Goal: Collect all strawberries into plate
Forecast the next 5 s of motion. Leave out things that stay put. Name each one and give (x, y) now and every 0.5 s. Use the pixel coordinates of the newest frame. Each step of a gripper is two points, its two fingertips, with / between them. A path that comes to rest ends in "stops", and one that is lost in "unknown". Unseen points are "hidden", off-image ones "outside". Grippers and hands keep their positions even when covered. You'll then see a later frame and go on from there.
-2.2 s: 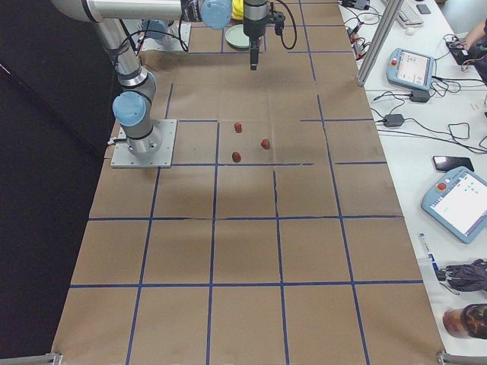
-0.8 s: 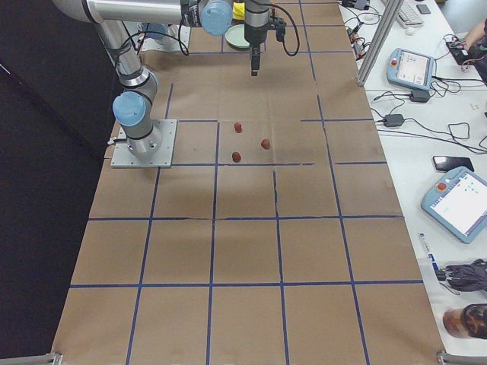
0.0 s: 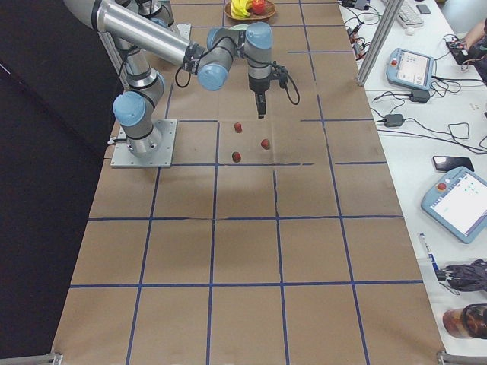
red strawberry: (266, 144) (266, 144) (266, 144) (266, 144) (267, 135) (269, 121) (269, 107) (259, 88) (253, 78) stops
robot's right gripper: (258, 100)/(261, 116) (264, 122)/(266, 138) (265, 134)/(267, 149) (261, 137)/(262, 150) (262, 142)/(263, 147) (266, 136)/(267, 141) (266, 105)/(266, 109) (256, 80)/(256, 83) (251, 77)/(250, 81) (254, 71)/(252, 81) (254, 62)/(251, 74)

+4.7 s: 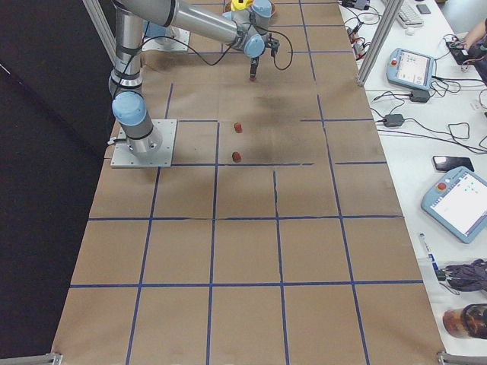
red strawberry: (253, 78) (253, 78) hidden hidden hidden hidden hidden hidden hidden (246, 33) hidden
red strawberry: (238, 128) (238, 128) (238, 128) (238, 128) (238, 128) (238, 128) (238, 128) (238, 128) (241, 124) (245, 119) (253, 92)
robot's left gripper: outside/(241, 5) (247, 7)/(247, 17) (258, 35)/(259, 44) (259, 60)/(258, 69) (254, 68)/(255, 77) (252, 71)/(255, 80) (252, 74)/(254, 81) (253, 74)/(254, 77) (253, 46)/(253, 49) (246, 34)/(245, 37) (245, 33)/(244, 38)
robot's right gripper: (255, 65)/(252, 78) (250, 63)/(248, 76) (240, 82)/(239, 97) (237, 102)/(236, 117) (240, 114)/(239, 129) (242, 121)/(240, 136) (239, 122)/(237, 136) (238, 125)/(237, 134) (239, 125)/(239, 131) (245, 118)/(244, 124) (255, 92)/(254, 97)

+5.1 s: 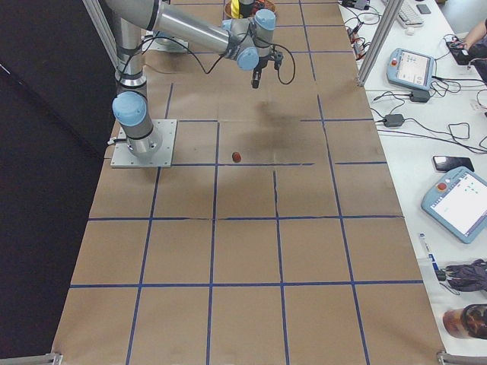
red strawberry: (256, 84) (252, 77) (247, 73) (242, 69) (242, 68) (242, 68) hidden hidden hidden (255, 36) (255, 36)
robot's left gripper: (246, 31)/(244, 38) (248, 25)/(246, 34) (250, 21)/(248, 30) (253, 24)/(252, 33) (249, 40)/(252, 48) (245, 55)/(247, 64) (243, 61)/(244, 70) (243, 64)/(244, 71) (244, 65)/(244, 68) (253, 44)/(252, 47) (247, 33)/(247, 36)
robot's right gripper: (255, 84)/(254, 89) (252, 76)/(251, 81) (252, 77)/(251, 83) (257, 67)/(255, 80) (257, 75)/(256, 89) (246, 97)/(247, 114) (239, 119)/(240, 136) (239, 133)/(239, 150) (239, 144)/(239, 160) (235, 148)/(235, 164) (232, 152)/(232, 163)

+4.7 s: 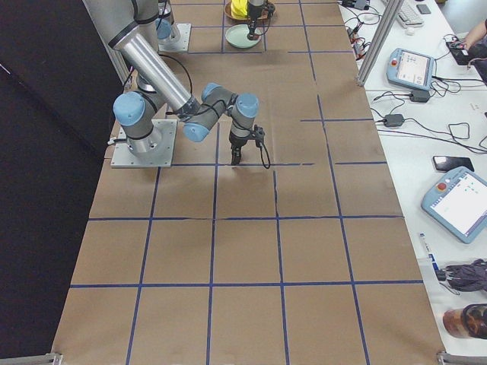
red strawberry: (237, 157) (238, 156) (246, 149) (255, 124) (257, 97) (251, 89) (247, 81) stops
robot's left gripper: (251, 37)/(250, 40) (245, 32)/(245, 35) (245, 29)/(244, 36) (247, 25)/(245, 33) (251, 20)/(249, 29) (255, 19)/(253, 28) (255, 22)/(253, 31) (255, 23)/(252, 32) (253, 29)/(251, 38) (248, 46)/(246, 55) (247, 67)/(246, 77)
robot's right gripper: (233, 149)/(233, 165) (233, 155)/(233, 161) (242, 151)/(242, 156) (255, 125)/(256, 131) (252, 90)/(252, 95) (246, 78)/(245, 82) (245, 76)/(244, 84) (251, 69)/(249, 82) (255, 65)/(253, 79) (249, 68)/(248, 82) (248, 66)/(248, 81)

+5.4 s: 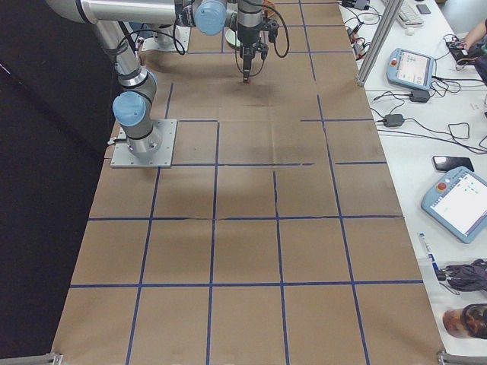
red strawberry: (247, 81) (247, 79) (248, 77) hidden hidden hidden hidden hidden (237, 31) stops
robot's left gripper: (246, 72)/(245, 82) (245, 76)/(245, 84) (246, 77)/(246, 81) (254, 52)/(254, 56) (247, 29)/(246, 32) (239, 29)/(238, 32) (240, 27)/(237, 34) (246, 16)/(244, 26) (254, 2)/(253, 13) outside/(251, 11) outside/(256, 8)

